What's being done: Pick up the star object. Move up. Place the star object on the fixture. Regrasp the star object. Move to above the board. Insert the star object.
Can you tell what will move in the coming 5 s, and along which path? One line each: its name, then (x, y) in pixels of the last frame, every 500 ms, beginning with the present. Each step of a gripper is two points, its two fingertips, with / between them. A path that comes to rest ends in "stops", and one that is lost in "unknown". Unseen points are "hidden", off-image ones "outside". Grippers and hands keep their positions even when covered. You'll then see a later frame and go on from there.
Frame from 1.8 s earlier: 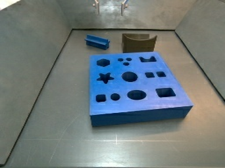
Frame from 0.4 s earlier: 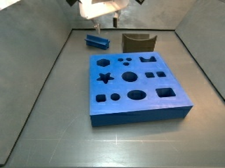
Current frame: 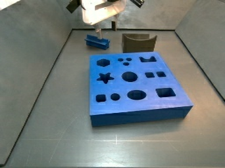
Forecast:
blue star-shaped peg: (97, 42) (97, 42) (97, 42) (97, 42) (96, 43) (96, 36) (97, 30) (96, 19) (96, 8) (100, 3) (110, 6)
gripper: (113, 32)/(101, 39) (106, 34)/(93, 41) (105, 37)/(93, 45) (100, 42)/(95, 46) (100, 43)/(95, 47) (101, 43)/(96, 46) (101, 32)/(95, 36) (100, 22)/(95, 25) (100, 9)/(94, 11) (103, 5)/(96, 7) (115, 7)/(107, 9)

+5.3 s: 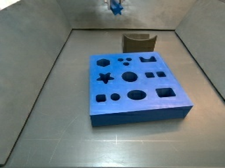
blue star-shaped peg: (116, 7) (123, 7) (137, 1) (140, 1) (139, 14) (138, 28) (139, 34) (138, 36) stops
gripper: (120, 9)/(111, 10) (128, 9)/(119, 9) (143, 3)/(133, 3) (146, 2)/(136, 2) (144, 17)/(134, 17) (143, 33)/(134, 33) (144, 38)/(135, 37) (151, 30)/(130, 30) (154, 15)/(132, 14) (159, 1)/outside (161, 2)/outside

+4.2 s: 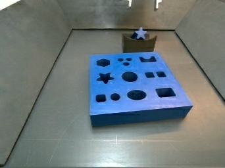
gripper: (156, 10)/(133, 8) (160, 1)/outside (161, 2)/outside (159, 2)/outside outside outside outside (154, 5)/(130, 4) (150, 20)/(128, 20) (149, 32)/(128, 33) (149, 38)/(129, 38)

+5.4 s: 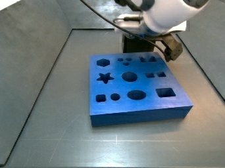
blue star-shaped peg: (137, 35) (134, 20) (131, 5) hidden hidden hidden hidden (112, 0) (112, 1) (116, 7) (119, 18)
gripper: (143, 36)/(134, 36) (139, 22)/(129, 21) (136, 6)/(125, 5) outside outside outside outside outside outside outside (131, 11)/(113, 8)

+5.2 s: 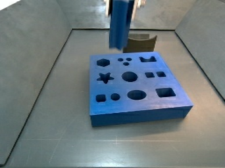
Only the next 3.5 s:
blue star-shaped peg: (120, 23) (116, 38) (112, 50) (108, 56) (106, 63) (107, 69) (107, 74) (107, 74)
gripper: (131, 20)/(113, 18) (125, 37)/(109, 34) (119, 53)/(105, 50) (113, 56)/(99, 52) (114, 61)/(101, 56) (115, 70)/(102, 65) (114, 75)/(102, 71) (115, 75)/(103, 71)

